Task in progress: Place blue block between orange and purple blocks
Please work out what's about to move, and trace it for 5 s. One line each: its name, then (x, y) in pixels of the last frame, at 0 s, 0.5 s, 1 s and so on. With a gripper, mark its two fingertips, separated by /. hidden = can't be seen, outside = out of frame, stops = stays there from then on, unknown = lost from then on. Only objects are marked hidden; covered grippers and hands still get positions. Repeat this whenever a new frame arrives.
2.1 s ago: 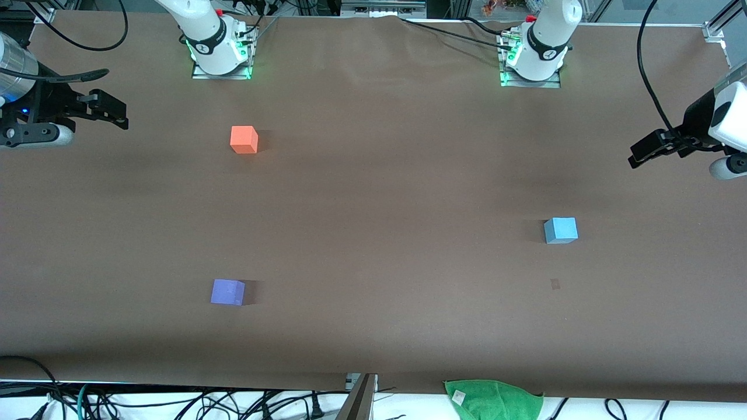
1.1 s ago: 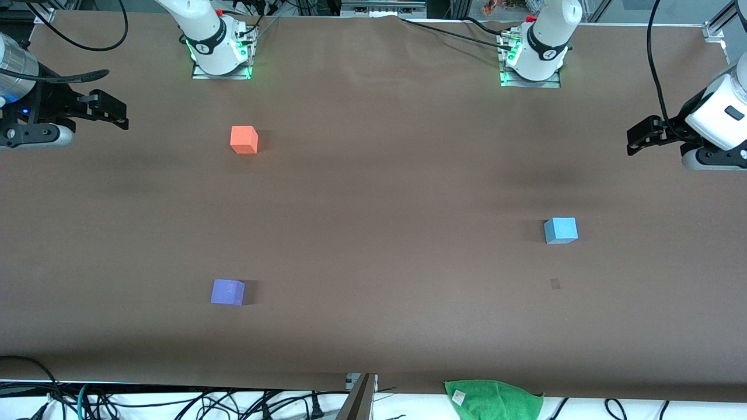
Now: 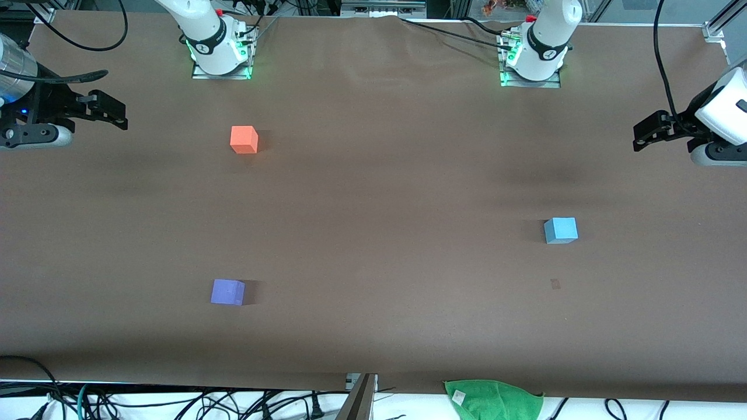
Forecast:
light blue block: (560, 230) (560, 230) (560, 230) (560, 230) (560, 230) (560, 230) (560, 230) (555, 229) (480, 208) hidden hidden
robot's left gripper: (636, 146)/(687, 147) (650, 147)/(701, 146) (625, 194)/(669, 195) (564, 217)/(601, 221) (559, 237)/(592, 239) (542, 231)/(573, 234) (538, 228)/(568, 231) (545, 229)/(565, 231) (463, 207)/(485, 210) (370, 193)/(389, 194) (360, 198)/(387, 199)

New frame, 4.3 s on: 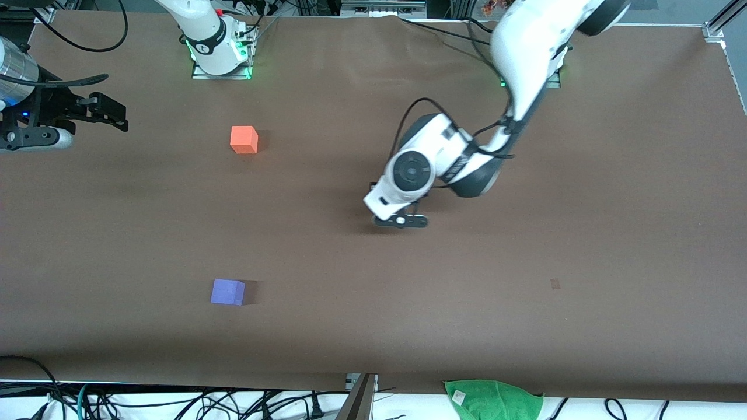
robot's left gripper: (387, 192)/(408, 193) (362, 196)/(383, 196) (363, 199)/(394, 199) (431, 203)/(470, 203) (577, 224)/(620, 225) (600, 143)/(650, 144) (628, 141)/(675, 145) (649, 143)/(697, 144) (640, 138)/(689, 139) (638, 144)/(688, 144) (632, 151)/(681, 151)
robot's right gripper: (76, 129)/(124, 127) (75, 133)/(122, 130) (76, 136)/(123, 134) (106, 150)/(151, 145) (156, 169)/(199, 163) (247, 189)/(287, 186) (331, 201)/(366, 201) (353, 202)/(385, 201) (358, 201)/(389, 199) (359, 200)/(389, 198) (365, 202)/(384, 200)

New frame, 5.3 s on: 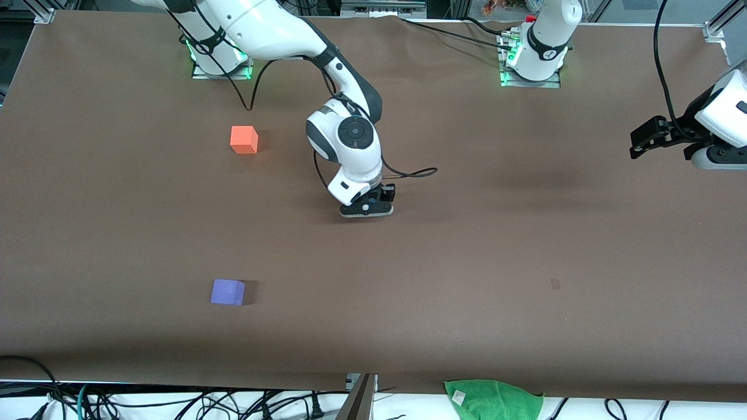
light blue block: hidden (309, 210) (240, 210) (225, 210) (233, 207) stops
robot's right gripper: (360, 207)/(380, 206) (297, 211)/(319, 212) (218, 210)/(241, 211) (215, 212)/(235, 213) (222, 210)/(241, 210) (227, 208)/(247, 208) (227, 208)/(247, 208) (221, 210)/(251, 210) (209, 204)/(242, 203) (170, 181)/(208, 179) (128, 155)/(172, 152)

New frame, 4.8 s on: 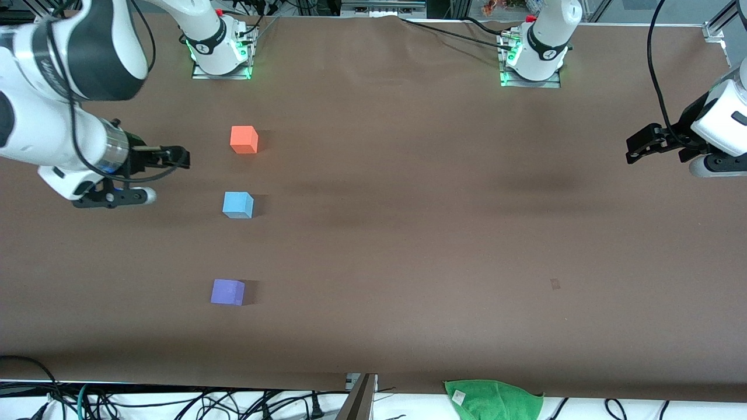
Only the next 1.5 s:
robot's right gripper: (145, 167)/(186, 164) (116, 140)/(160, 137) (82, 126)/(131, 124) (73, 116)/(122, 113)

